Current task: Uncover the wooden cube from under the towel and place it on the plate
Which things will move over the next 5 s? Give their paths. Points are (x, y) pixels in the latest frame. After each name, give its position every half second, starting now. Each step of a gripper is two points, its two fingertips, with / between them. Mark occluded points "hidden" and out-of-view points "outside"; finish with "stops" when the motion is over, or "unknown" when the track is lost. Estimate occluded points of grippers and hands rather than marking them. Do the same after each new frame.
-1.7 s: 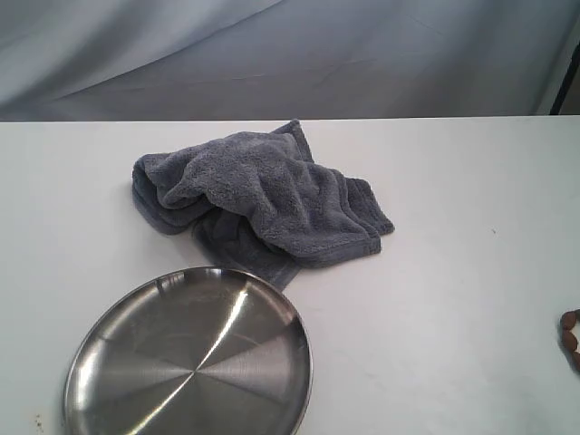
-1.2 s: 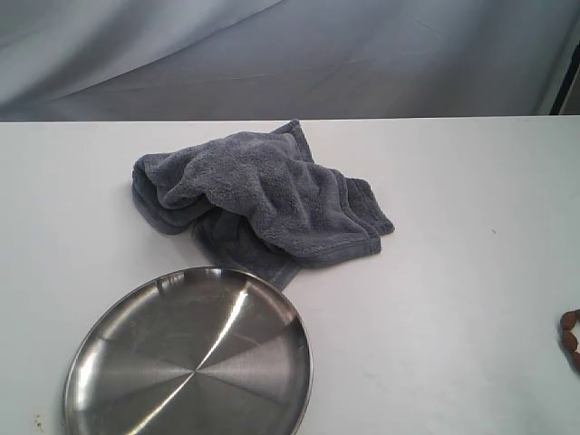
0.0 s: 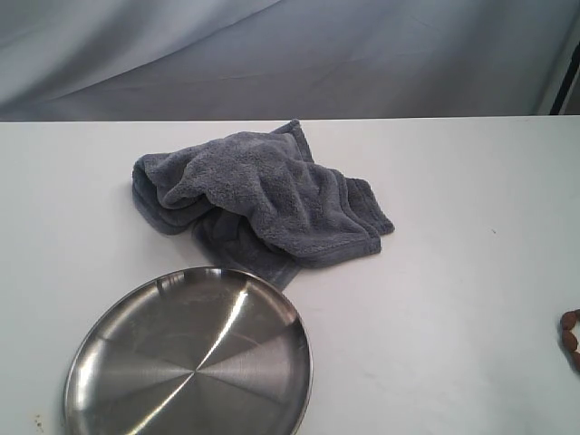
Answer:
robot's right gripper: outside outside outside (302, 35)/(302, 35) (280, 27)/(280, 27) (293, 83)/(293, 83) (312, 144)/(312, 144) (207, 192)/(207, 192) (228, 119)/(228, 119) (310, 204)/(310, 204) (241, 154)/(241, 154)

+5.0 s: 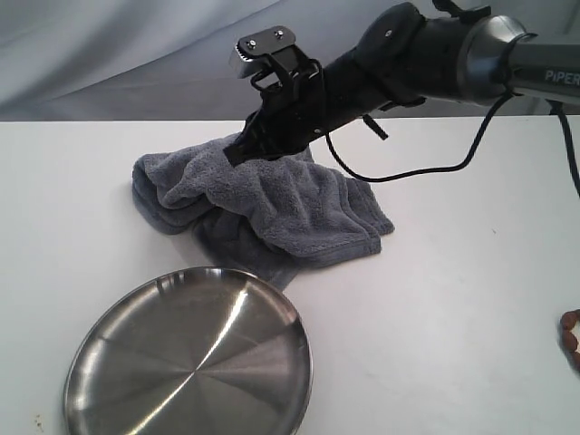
gray towel: (261, 199) (261, 199) (261, 199) (261, 199) (260, 201) (257, 187) (248, 111) (265, 70) (350, 103) (435, 136) (431, 182)
robot's right gripper: (241, 154)/(241, 154) (290, 165)/(290, 165) (274, 191)/(311, 142) (267, 208)/(307, 161) (274, 217)/(298, 191) (276, 148)/(280, 144) outside outside outside (482, 37)/(490, 29) (442, 207)/(449, 201)

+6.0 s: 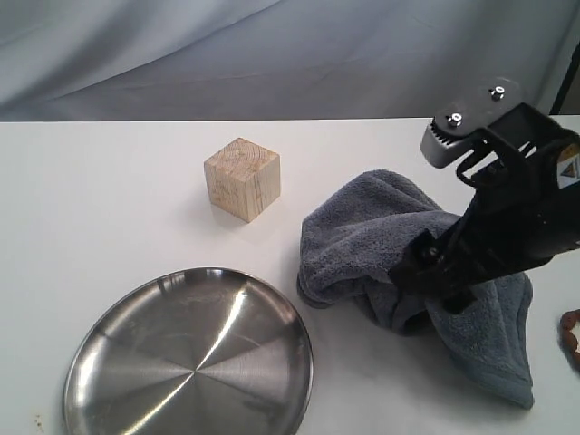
robot's right gripper: (403, 278)/(476, 219) (478, 227)/(490, 213) (573, 248)/(573, 248) outside outside outside outside outside outside outside outside

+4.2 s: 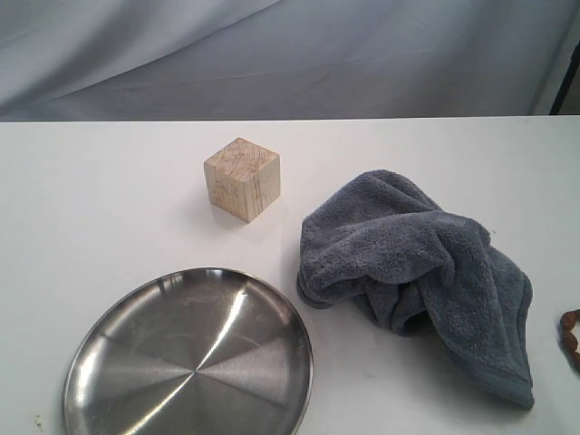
robot's right gripper: outside outside outside outside outside outside outside outside (427, 62)/(427, 62) (388, 75)/(388, 75) (299, 61)/(299, 61)

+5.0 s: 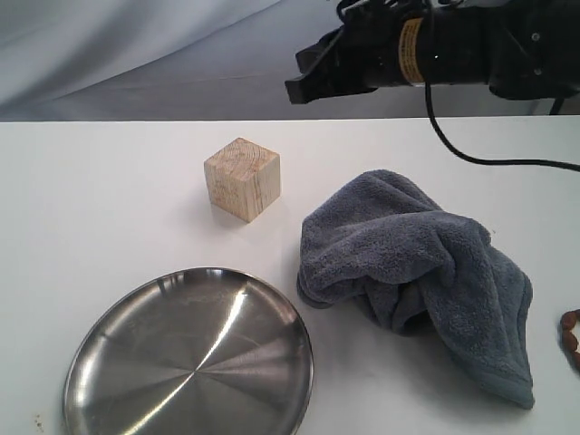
wooden cube: (242, 179) (242, 179) (242, 179) (242, 179) (242, 179) (228, 182) (165, 189) (162, 276) (183, 344) (183, 353) (184, 355)
robot's right gripper: (299, 61)/(299, 61) (227, 145)/(273, 98) (246, 164)/(297, 114) (199, 146)/(251, 108) (212, 186)/(257, 147) (219, 186)/(254, 155) (133, 174)/(160, 135) (151, 267)/(159, 220) (178, 381)/(182, 315) (177, 371)/(184, 306) (153, 339)/(162, 245)

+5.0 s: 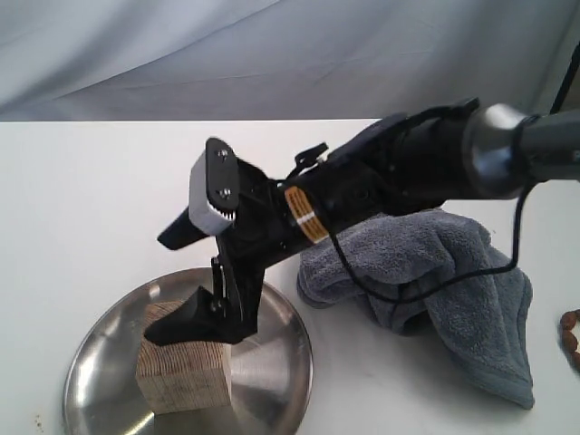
robot's right gripper: (153, 339)/(162, 245) outside (566, 98)/(566, 98) outside (574, 279)/(574, 279) (564, 347)/(564, 347) outside outside outside stops

